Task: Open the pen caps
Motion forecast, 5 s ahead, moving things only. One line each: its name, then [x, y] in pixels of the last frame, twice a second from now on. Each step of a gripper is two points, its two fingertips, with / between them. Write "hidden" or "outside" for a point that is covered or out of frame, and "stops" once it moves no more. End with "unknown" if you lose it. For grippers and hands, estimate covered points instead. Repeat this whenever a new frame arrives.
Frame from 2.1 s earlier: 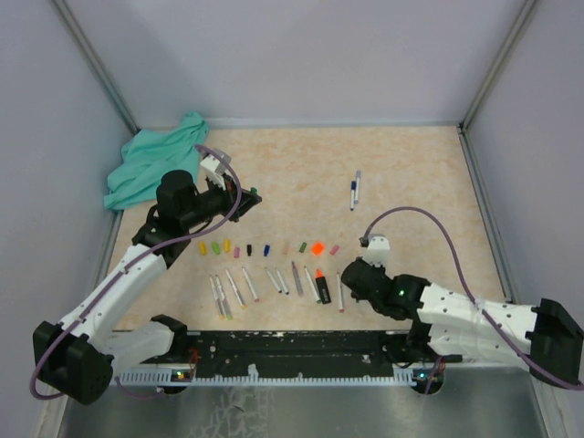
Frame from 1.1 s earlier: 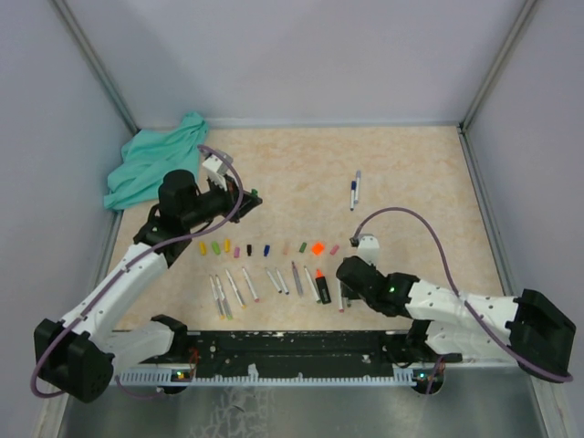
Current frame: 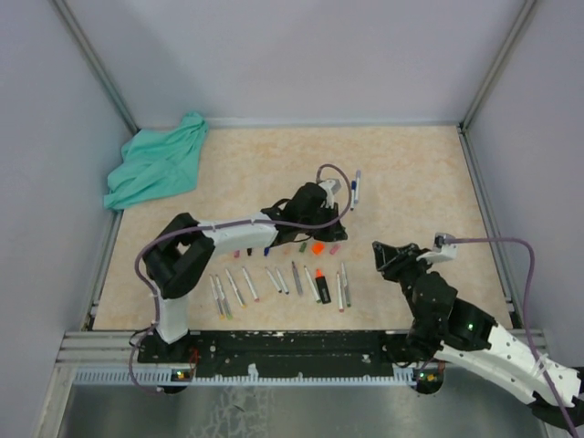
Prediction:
robot's left gripper: [345, 237]/[345, 237] [346, 240]/[351, 241] [338, 232]/[353, 236] [335, 190]/[347, 190] [342, 201]/[352, 202] [344, 200]/[352, 201] [311, 164]/[325, 167] [228, 191]/[257, 206] [226, 199]/[255, 215] stops
robot's right gripper: [376, 242]/[381, 244] [389, 245]/[394, 248] [388, 246]/[394, 249] [385, 248]/[391, 250] [383, 250]/[388, 252] [382, 251]/[388, 253] [370, 247]/[379, 247] [350, 201]/[365, 201] [332, 189]/[344, 188] [339, 194]/[345, 194] [345, 196]/[350, 196]

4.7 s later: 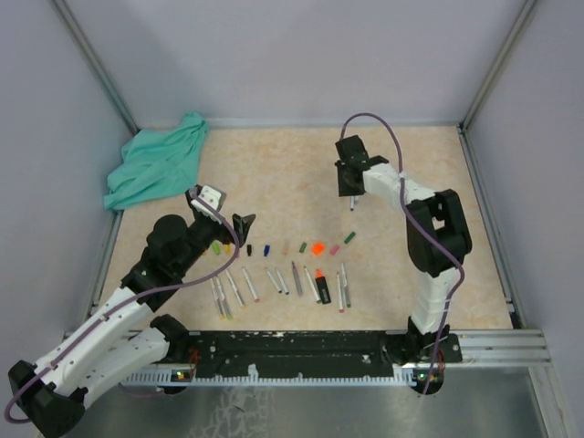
white marker with blue end: [352, 198] [352, 198] [352, 198] [352, 198] [352, 198] [352, 198] [351, 200] [342, 209] [334, 231] [329, 252] [328, 257]
blue marker cap: hidden hidden hidden hidden hidden hidden hidden [337, 190] [333, 211] [329, 231] [327, 237]
robot's left gripper: [225, 198]/[254, 214] [225, 198]/[253, 214] [225, 198]/[253, 214] [225, 198]/[253, 214] [225, 198]/[253, 214] [225, 198]/[254, 214] [226, 199]/[254, 215] [238, 204]/[263, 223] [256, 230]/[270, 247] [267, 248]/[274, 259] [276, 250]/[281, 259]
robot's right gripper: [344, 195]/[349, 194] [346, 193]/[351, 192] [349, 196]/[354, 196] [349, 198]/[353, 198] [349, 198]/[353, 198] [350, 200]/[354, 200] [349, 200]/[350, 200] [340, 211]/[341, 211] [327, 238]/[327, 238] [328, 257]/[328, 257] [327, 259]/[327, 259]

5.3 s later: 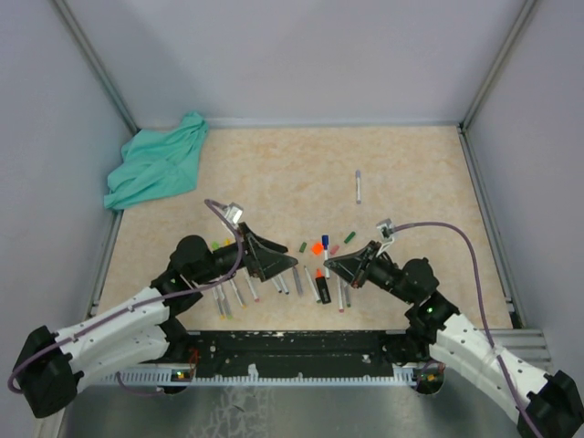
white marker with blue end: [327, 260] [324, 262] [321, 264] [317, 268] [317, 271] [318, 265] [321, 248] [318, 247] hidden hidden hidden
blue marker cap: [325, 241] [323, 243] hidden hidden [315, 252] [317, 247] [319, 229] [295, 198] [260, 170] [264, 247] [260, 268]
robot's left gripper: [287, 248]/[296, 258] [300, 233]/[316, 238] [315, 242]/[329, 245] [322, 244]/[324, 244] [322, 245]/[324, 246] [321, 238]/[322, 239] [326, 212]/[327, 213] [307, 193]/[309, 193] [257, 148]/[259, 147] [268, 239]/[269, 240] [266, 255]/[266, 256]
robot's right gripper: [326, 261]/[326, 261] [323, 264]/[323, 264] [321, 264]/[321, 264] [316, 268]/[317, 268] [312, 269]/[321, 262] [310, 267]/[310, 266] [317, 245]/[318, 245] [305, 257]/[306, 256] [322, 274]/[323, 274] [360, 285]/[361, 285] [366, 292]/[369, 293]

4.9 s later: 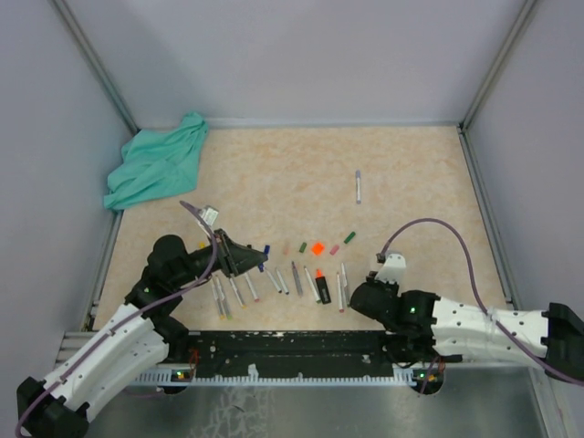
blue marker cap: [260, 266] [256, 276] [269, 271] [323, 268] [339, 260] hidden hidden hidden [353, 256] stops
robot's left gripper: [266, 256]/[266, 256] [263, 265]/[264, 266] [270, 259]/[271, 259] [328, 255]/[330, 256] [351, 248]/[353, 249] [366, 233]/[368, 234] [359, 247]/[361, 248] [351, 247]/[360, 250] [335, 217]/[355, 229] [251, 191]/[278, 204] [236, 195]/[265, 209]
robot's right gripper: [365, 292]/[369, 293] [348, 284]/[365, 284] [335, 279]/[352, 274] [343, 277]/[360, 272] [366, 265]/[383, 267] [382, 258]/[399, 263] [386, 258]/[403, 264] [384, 260]/[401, 265] [377, 254]/[395, 257] [359, 234]/[381, 230] [341, 199]/[362, 197]

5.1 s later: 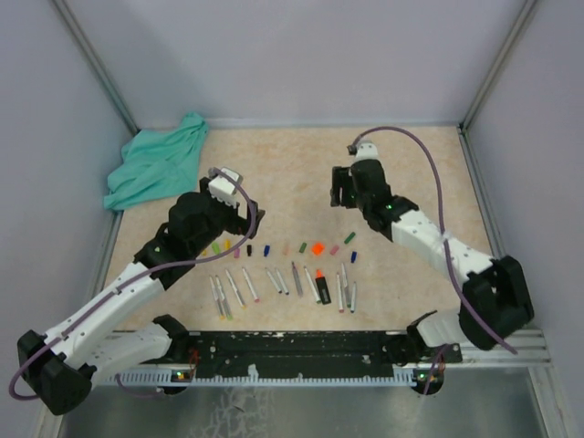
white pen with lilac end: hidden [359, 189] [359, 189] [359, 189] [359, 189] [360, 190] [358, 194] [354, 201] [348, 215] [340, 222] [332, 227]
lilac pen cap: hidden hidden hidden hidden hidden hidden hidden [355, 181] [348, 192] [340, 198] [332, 205]
robot's left gripper: [234, 196]/[263, 210] [232, 195]/[262, 209] [233, 196]/[263, 210] [234, 197]/[263, 211] [234, 196]/[264, 211] [237, 198]/[266, 213] [257, 207]/[281, 224] [289, 218]/[304, 224] [316, 196]/[327, 203] [327, 193]/[335, 198] [335, 200]/[338, 203]
robot's right gripper: [333, 192]/[353, 190] [347, 194]/[361, 194] [348, 189]/[359, 189] [354, 191]/[362, 191] [355, 193]/[361, 193] [359, 193]/[361, 193] [358, 200]/[360, 200] [354, 205]/[357, 205] [347, 220]/[348, 220] [334, 228]/[336, 227] [330, 231]/[332, 231]

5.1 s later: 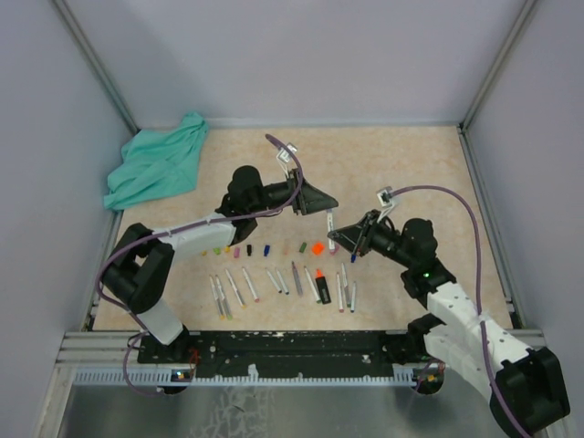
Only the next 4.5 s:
white pen with lilac end: [330, 229] [329, 230] [318, 242] [315, 242] [315, 242] [316, 243] [314, 256] [325, 269] [358, 278] [371, 294]
lilac pen cap: [329, 206] [329, 208] [317, 220] [313, 220] [314, 220] [314, 220] [299, 182] [280, 164] [267, 201] [263, 207]
robot's left gripper: [336, 202]/[338, 203] [336, 205]/[336, 205] [324, 215]/[324, 215] [320, 214]/[320, 214] [320, 219]/[320, 221] [320, 219]/[320, 219] [321, 210]/[321, 210] [284, 155]/[284, 155] [271, 205]/[271, 205] [267, 209]/[267, 209]
robot's right gripper: [329, 233]/[331, 232] [328, 234]/[330, 233] [314, 243]/[323, 236] [306, 243]/[307, 242] [307, 243]/[308, 243] [307, 244]/[308, 243] [306, 238]/[308, 237] [315, 267]/[317, 266] [358, 276]/[360, 276] [373, 293]/[375, 294]

